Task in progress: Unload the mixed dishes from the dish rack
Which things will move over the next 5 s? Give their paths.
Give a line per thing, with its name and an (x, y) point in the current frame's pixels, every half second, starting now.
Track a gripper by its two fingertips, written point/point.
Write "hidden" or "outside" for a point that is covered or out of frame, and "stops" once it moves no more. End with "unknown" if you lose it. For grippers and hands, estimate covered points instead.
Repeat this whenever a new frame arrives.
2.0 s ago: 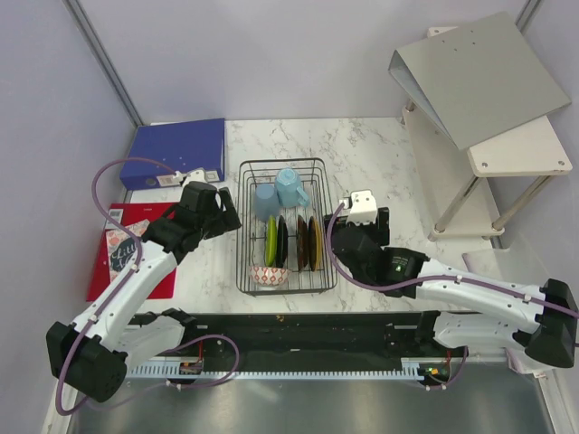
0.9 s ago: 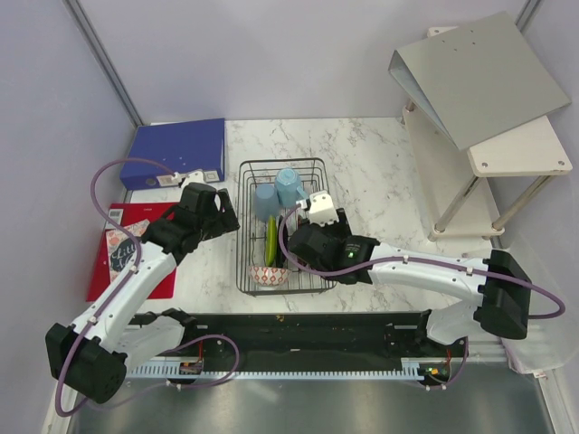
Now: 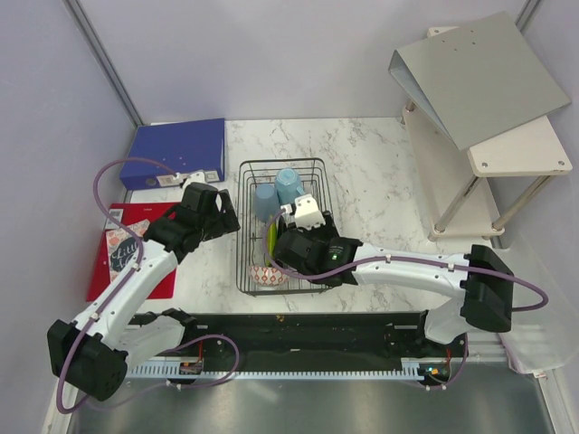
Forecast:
yellow patterned plate: hidden hidden hidden hidden (356, 193) (338, 200) (328, 202) (326, 204) (332, 202) (340, 199) (345, 198)
red floral plate: hidden hidden hidden hidden (300, 245) (300, 245) (301, 245) (301, 245) (332, 243) (362, 238) (382, 232)
black plate: (282, 241) hidden hidden hidden (286, 244) (286, 244) (286, 244) (287, 244) (317, 239) (347, 234) (365, 230)
lime green plate: (271, 241) (271, 241) (275, 245) (275, 245) (275, 245) (275, 245) (276, 245) (277, 245) (307, 238) (335, 233) (353, 228)
wire dish rack: (286, 226) (286, 226) (289, 230) (289, 230) (289, 230) (289, 230) (290, 230) (291, 230) (323, 224) (351, 219) (369, 214)
light blue mug: (290, 187) (290, 187) (286, 190) (286, 190) (286, 190) (286, 190) (286, 190) (287, 190) hidden (364, 178) (370, 177)
red and white patterned bowl: (269, 276) (269, 276) (280, 280) (280, 280) (280, 280) (280, 280) (280, 280) (281, 280) (308, 271) (336, 265) (355, 259)
robot's left gripper: (206, 230)/(235, 221) (206, 232)/(235, 223) (206, 232)/(235, 223) (207, 235)/(236, 227) (208, 231)/(237, 223) (212, 232)/(242, 223) (231, 236)/(253, 229) (245, 232)/(245, 232) (282, 219)/(282, 219) (309, 213)/(309, 213) (329, 208)/(329, 208)
robot's right gripper: (311, 234)/(330, 228) (317, 237)/(324, 235) (327, 232)/(327, 232) (332, 223)/(332, 223) (375, 189)/(375, 189) (362, 198)/(362, 198) (352, 197)/(352, 197) (351, 198)/(351, 198) (358, 196)/(358, 196) (365, 195)/(365, 195) (370, 194)/(370, 194)

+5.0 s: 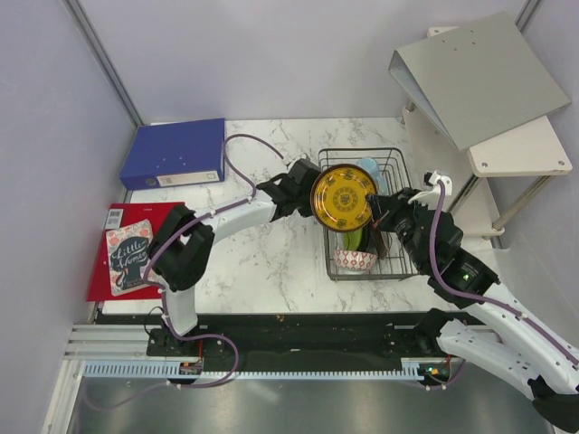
yellow patterned plate: (345, 198) (348, 199) (333, 210) (311, 211) (302, 210) (293, 213) (287, 175) (275, 161) (273, 165) stops
robot's left gripper: (327, 209)/(327, 209) (298, 209)/(323, 199) (252, 205)/(280, 196) (261, 214)/(286, 209) (276, 203)/(277, 203) (275, 206)/(275, 206) (263, 164)/(263, 164) (258, 161)/(258, 161) (250, 173)/(262, 164) (235, 160)/(256, 144) (255, 195)/(280, 184)
robot's right gripper: (370, 194)/(370, 194) (374, 196)/(374, 196) (358, 204)/(358, 204) (330, 204)/(330, 204) (318, 205)/(318, 205) (312, 205)/(338, 208) (335, 202)/(364, 204) (340, 207)/(370, 207) (337, 210)/(367, 210) (350, 193)/(384, 196) (369, 207)/(389, 209)

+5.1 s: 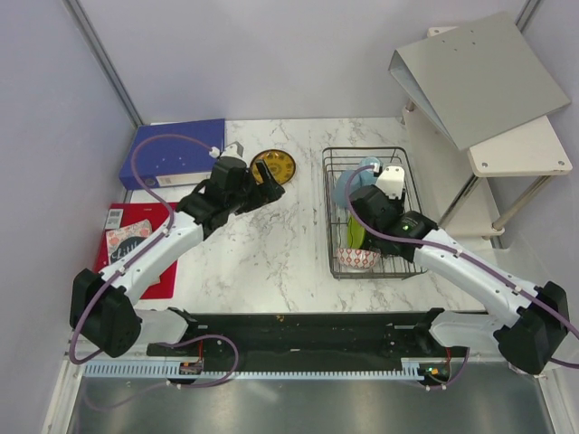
red floral plate: hidden hidden hidden hidden hidden hidden hidden (350, 196) (308, 207) (300, 211) (301, 205)
robot's left gripper: (256, 200)/(282, 189) (252, 212)/(277, 203) (250, 221)/(276, 212) (250, 224)/(276, 215) (250, 225)/(276, 216) (251, 225)/(276, 217) (251, 226)/(276, 217) (258, 215)/(282, 205) (275, 203)/(294, 199) (285, 200)/(286, 200) (289, 200)/(289, 200)
robot's right gripper: (373, 210)/(390, 211) (386, 221)/(397, 221) (373, 234)/(394, 231) (376, 236)/(394, 233) (383, 231)/(389, 231) (393, 228)/(393, 228) (396, 205)/(396, 205) (366, 202)/(366, 202) (328, 209)/(328, 209) (322, 212)/(322, 212) (308, 215)/(333, 213)

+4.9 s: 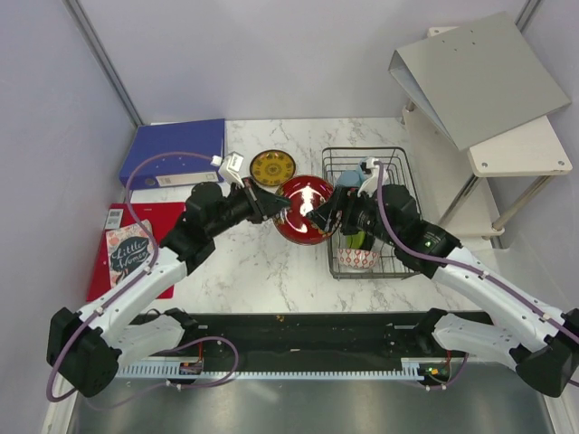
red floral plate: (305, 210) (273, 177) (272, 167) stops
robot's left gripper: (289, 199)/(289, 199) (256, 173)/(256, 173) (261, 151)/(261, 151) (256, 162)/(257, 161) (251, 171)/(262, 162) (240, 179)/(253, 171) (239, 177)/(252, 170) (240, 168)/(266, 156) (249, 193)/(276, 183) (249, 200)/(275, 190) (249, 202)/(275, 192)
robot's right gripper: (308, 214)/(331, 213) (329, 199)/(358, 198) (335, 206)/(365, 202) (335, 208)/(366, 204) (335, 208)/(365, 205) (334, 213)/(364, 209) (336, 214)/(367, 211) (363, 210)/(388, 211) (371, 208)/(393, 210) (373, 221)/(389, 222) (382, 222)/(382, 222)

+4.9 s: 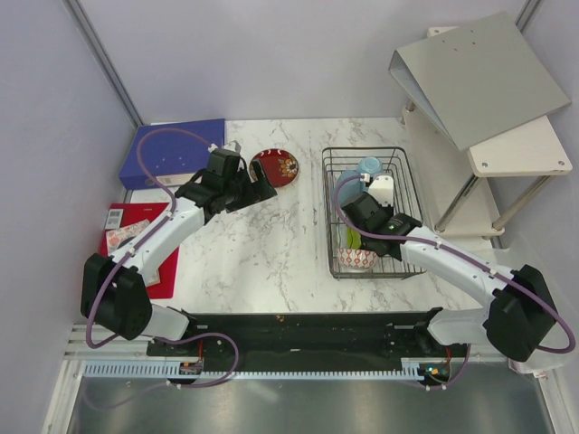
black plate: (368, 228) (372, 218) (368, 192) (330, 203) (303, 202) (302, 201) (284, 162) (275, 165) stops
robot's left gripper: (249, 202)/(275, 192) (249, 202)/(275, 192) (252, 200)/(278, 191) (275, 188)/(292, 183) (289, 196)/(296, 196) (291, 197)/(291, 197) (272, 162)/(273, 162) (267, 162)/(268, 162) (256, 170)/(265, 163) (245, 178)/(266, 164) (225, 179)/(250, 165)
robot's right gripper: (380, 222)/(380, 222) (390, 211)/(390, 211) (390, 190)/(390, 190) (353, 201)/(353, 201) (324, 197)/(324, 197) (316, 198)/(336, 198) (346, 194)/(376, 195) (356, 197)/(388, 196) (354, 199)/(385, 198) (352, 201)/(383, 200) (345, 206)/(376, 205)

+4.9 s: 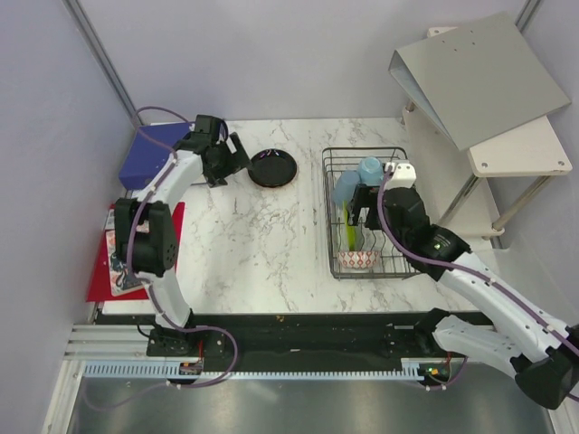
lime green plate: (349, 226) (349, 226) (349, 226) hidden hidden hidden hidden (334, 198) (309, 208) (299, 212) (286, 182)
robot's left gripper: (228, 182)/(252, 168) (246, 197)/(274, 188) (237, 215)/(263, 205) (235, 221)/(262, 211) (235, 225)/(261, 215) (235, 227)/(261, 217) (236, 228)/(262, 218) (249, 222)/(273, 213) (280, 210)/(294, 208) (290, 213)/(291, 213) (273, 191)/(274, 191)
robot's right gripper: (348, 205)/(380, 204) (336, 208)/(365, 202) (349, 216)/(368, 210) (341, 213)/(363, 207) (335, 223)/(354, 216) (357, 219)/(357, 219) (360, 207)/(360, 207) (361, 191)/(361, 191) (333, 204)/(333, 204) (324, 206)/(324, 206) (335, 199)/(361, 199)

